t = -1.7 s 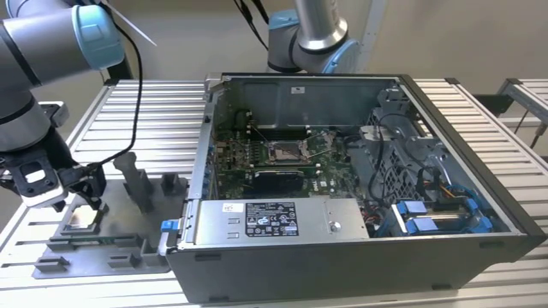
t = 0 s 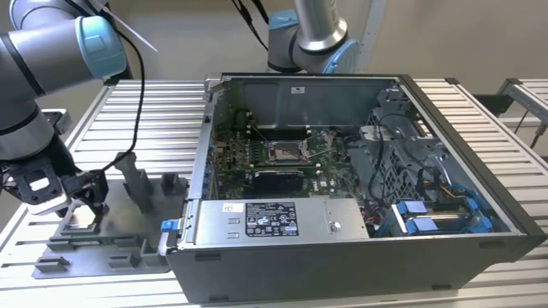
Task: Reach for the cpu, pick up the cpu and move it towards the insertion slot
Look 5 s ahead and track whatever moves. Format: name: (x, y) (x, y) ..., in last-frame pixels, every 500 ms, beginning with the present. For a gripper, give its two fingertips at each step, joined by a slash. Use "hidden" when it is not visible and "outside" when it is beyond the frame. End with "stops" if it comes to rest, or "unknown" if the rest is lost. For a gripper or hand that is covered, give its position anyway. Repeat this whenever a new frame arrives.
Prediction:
gripper: (100, 205)/(47, 207) (101, 206)/(48, 208) (101, 208)/(49, 210) (101, 209)/(49, 211) (102, 210)/(50, 212) (102, 210)/(50, 212) (102, 210)/(50, 212) (79, 215)/(79, 215) (79, 215)/(79, 215) (78, 213)/(78, 213) (75, 209)/(75, 209)

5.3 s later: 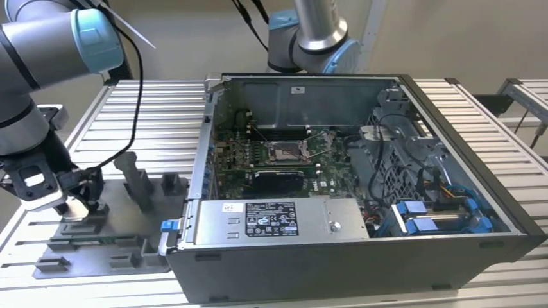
silver square CPU: (75, 209) (72, 204) (69, 200) (66, 196) (62, 192) (58, 188) (55, 185) (52, 181) (48, 177) (45, 174) (41, 170)
gripper: (74, 208)/(74, 208) (73, 205)/(73, 205) (70, 201)/(70, 201) (67, 197)/(67, 197) (64, 193)/(64, 193) (61, 189)/(61, 189) (58, 185)/(58, 185) (56, 181)/(56, 181) (53, 177)/(53, 177) (50, 172)/(50, 172) (48, 169)/(48, 169)

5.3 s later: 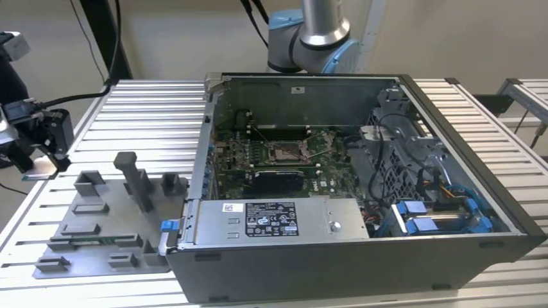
silver square CPU: (39, 168) (36, 163) (33, 159) (29, 154) (26, 149) (23, 145) (19, 140) (15, 136) stops
gripper: (46, 166)/(46, 166) (43, 162)/(43, 162) (40, 158)/(40, 158) (37, 153)/(37, 153) (34, 149)/(34, 149) (30, 144)/(30, 144) (27, 139)/(27, 139) (24, 135)/(24, 135) stops

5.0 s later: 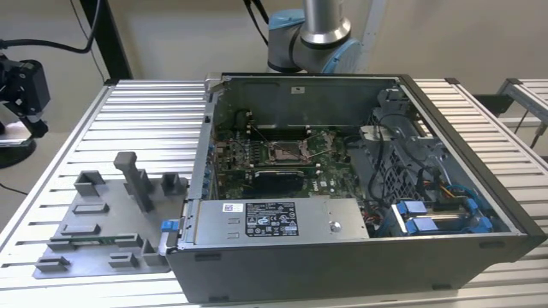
silver square CPU: (15, 133) (14, 133) (14, 132) (14, 132) (15, 132) (19, 132) (25, 132) (32, 132) (42, 131) (51, 131) (61, 131)
gripper: (23, 132)/(23, 132) (22, 132)/(22, 132) (22, 131)/(22, 131) (21, 131)/(21, 131) (23, 131)/(23, 131) (27, 131)/(27, 131) (33, 131)/(33, 131) (41, 131)/(41, 131) (50, 131)/(50, 131) (60, 131)/(60, 131) (70, 131)/(70, 131)

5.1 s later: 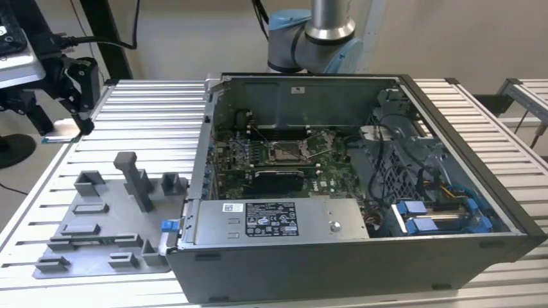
silver square CPU: (63, 131) (74, 131) (85, 130) (95, 130) (105, 130) (115, 129) (125, 129) (134, 128) (142, 128) (152, 128) (164, 127)
gripper: (72, 131)/(72, 131) (82, 131)/(82, 131) (93, 131)/(93, 131) (103, 131)/(103, 131) (115, 131)/(115, 131) (124, 131)/(124, 131) (133, 131)/(133, 131) (141, 131)/(141, 131) (149, 131)/(149, 131) (157, 131)/(157, 131) (169, 131)/(169, 131)

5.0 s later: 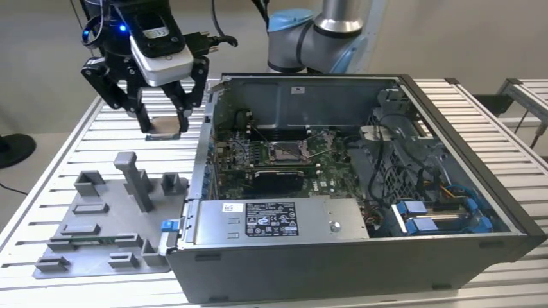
silver square CPU: (164, 127) (180, 127) (196, 127) (212, 126) (228, 126) (247, 126) (262, 125) (273, 125) (281, 125) (287, 125) (292, 124)
gripper: (169, 131)/(169, 131) (186, 132)/(186, 132) (202, 132)/(202, 132) (218, 132)/(218, 132) (234, 132)/(234, 132) (250, 132)/(250, 132) (265, 132)/(265, 132) (276, 132)/(276, 132) (284, 132)/(284, 132) (291, 132)/(291, 132) (295, 132)/(295, 132)

